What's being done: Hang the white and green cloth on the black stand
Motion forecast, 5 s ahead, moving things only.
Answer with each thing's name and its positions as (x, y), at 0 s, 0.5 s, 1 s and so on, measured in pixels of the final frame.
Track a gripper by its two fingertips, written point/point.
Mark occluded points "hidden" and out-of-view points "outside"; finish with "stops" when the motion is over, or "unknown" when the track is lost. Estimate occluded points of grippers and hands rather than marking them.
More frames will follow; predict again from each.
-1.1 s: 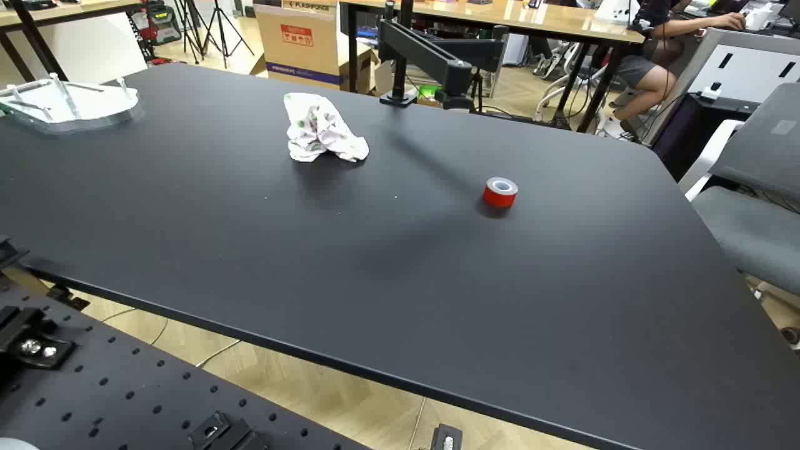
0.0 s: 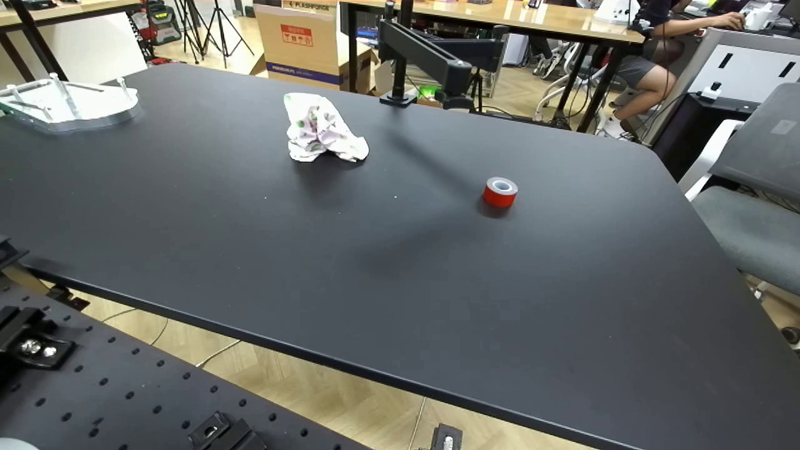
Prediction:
white and green patterned cloth: (321, 130) (321, 130) (321, 130) (321, 130) (321, 130) (321, 130) (321, 132) (320, 135) (326, 114) (345, 40) hidden
black two-finger gripper: outside (316, 48)/(391, 46) (293, 71)/(363, 76) (283, 94)/(338, 108) (293, 92)/(344, 107) (309, 94)/(350, 112) (310, 111)/(336, 122) (311, 122)/(317, 124) (321, 82)/(326, 84) outside outside

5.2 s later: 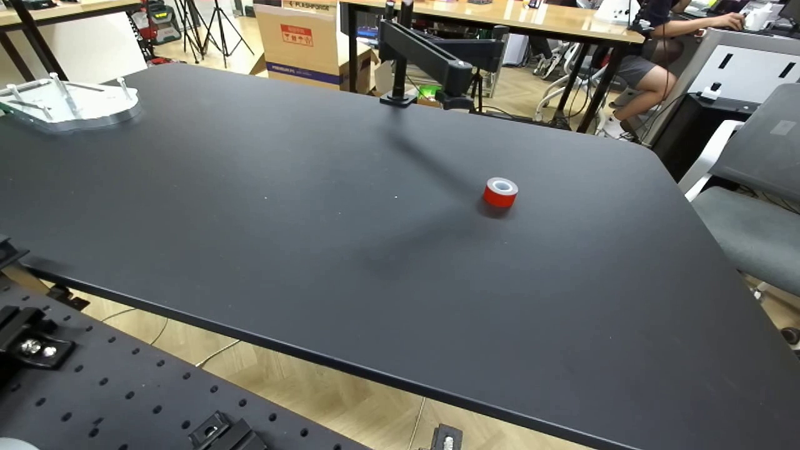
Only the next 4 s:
white and green patterned cloth: hidden (437, 11) (441, 35) (439, 47) (443, 53) (446, 59) (450, 67) (447, 76) (446, 74)
black two-finger gripper: outside outside outside outside outside outside (473, 30)/(479, 32) (463, 30)/(480, 47) (458, 4)/(482, 15)

